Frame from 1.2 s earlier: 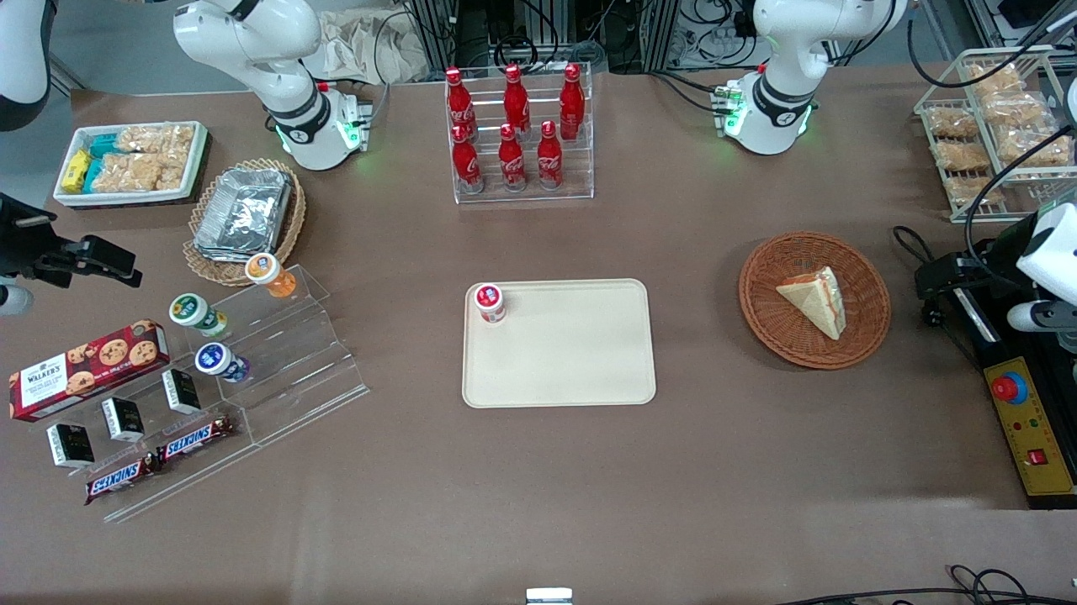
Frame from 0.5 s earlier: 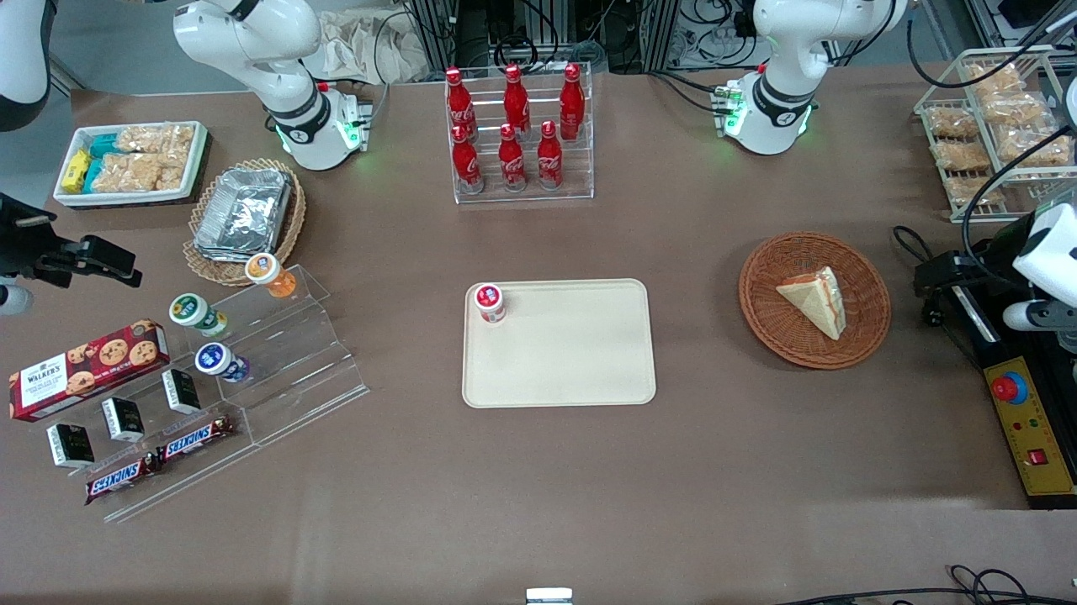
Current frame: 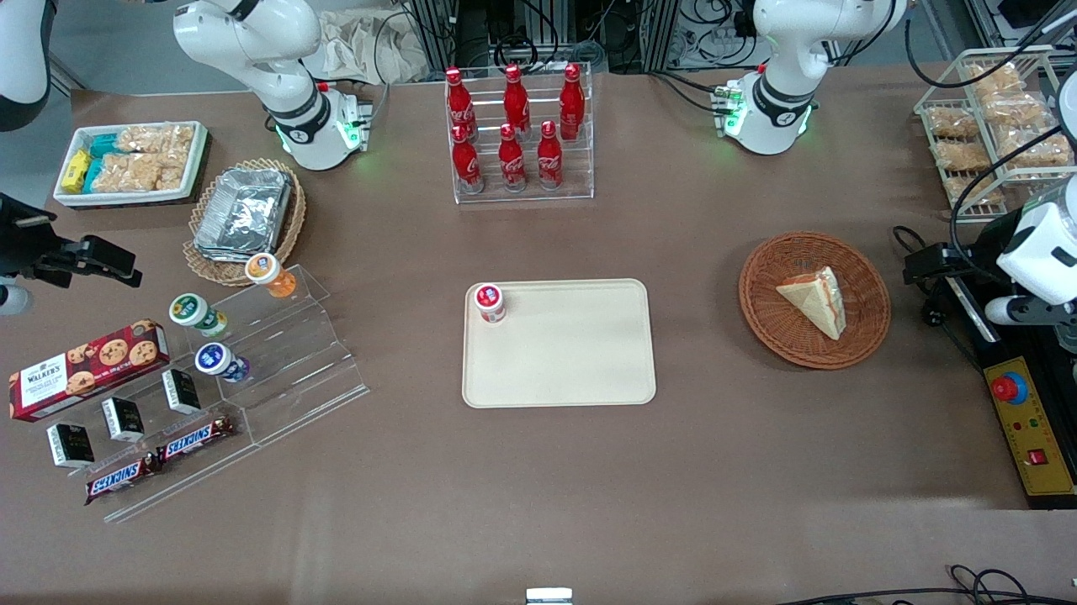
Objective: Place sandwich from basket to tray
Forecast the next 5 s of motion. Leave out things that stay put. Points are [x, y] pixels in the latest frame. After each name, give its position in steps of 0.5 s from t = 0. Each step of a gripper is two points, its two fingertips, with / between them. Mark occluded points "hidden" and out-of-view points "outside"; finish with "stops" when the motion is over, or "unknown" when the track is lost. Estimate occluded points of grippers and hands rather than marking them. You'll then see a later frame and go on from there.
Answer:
triangular sandwich: [816, 301] [816, 301] [816, 301] [816, 301] [816, 301] [816, 301] [820, 299] [827, 296] [859, 282] [797, 286] [721, 301]
gripper: [906, 279]/[970, 277] [894, 274]/[955, 268] [863, 276]/[911, 252] [841, 283]/[878, 252] [824, 293]/[853, 260] [806, 301]/[834, 268] [802, 305]/[824, 278] [815, 295]/[825, 282] [854, 274]/[861, 264] [811, 272]/[823, 265] [715, 283]/[728, 280]

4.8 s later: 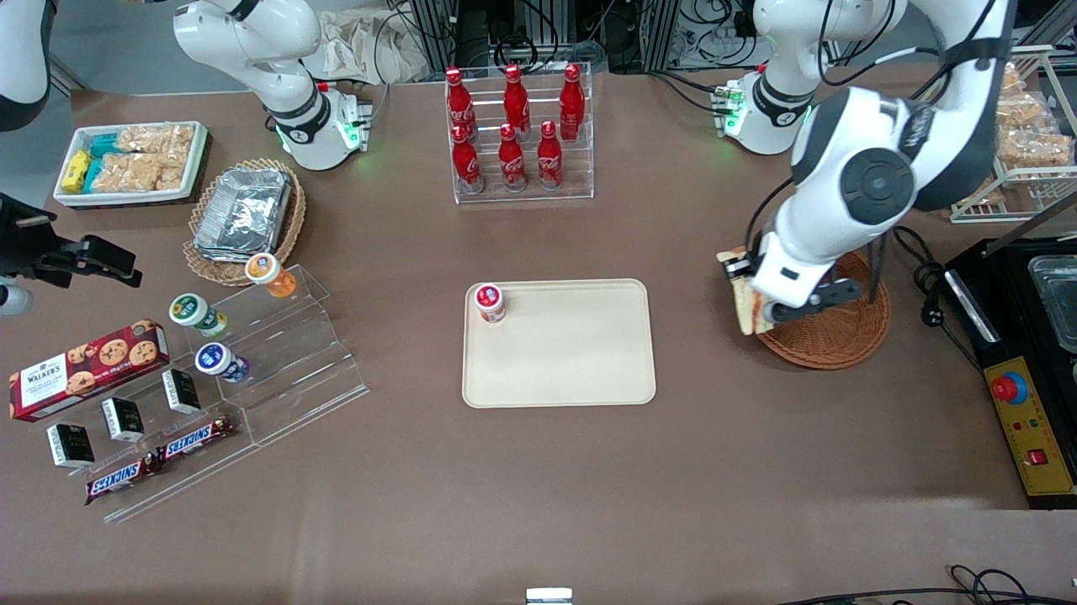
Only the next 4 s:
triangular sandwich: [745, 291] [678, 319] [639, 337] [634, 343] stops
gripper: [742, 275]/[755, 271] [676, 299]/[688, 297] [633, 321]/[645, 319] [628, 329]/[639, 327] [622, 333]/[646, 329] [626, 332]/[673, 323] [692, 321]/[746, 314] [780, 316]/[840, 313] [876, 293]/[941, 292]

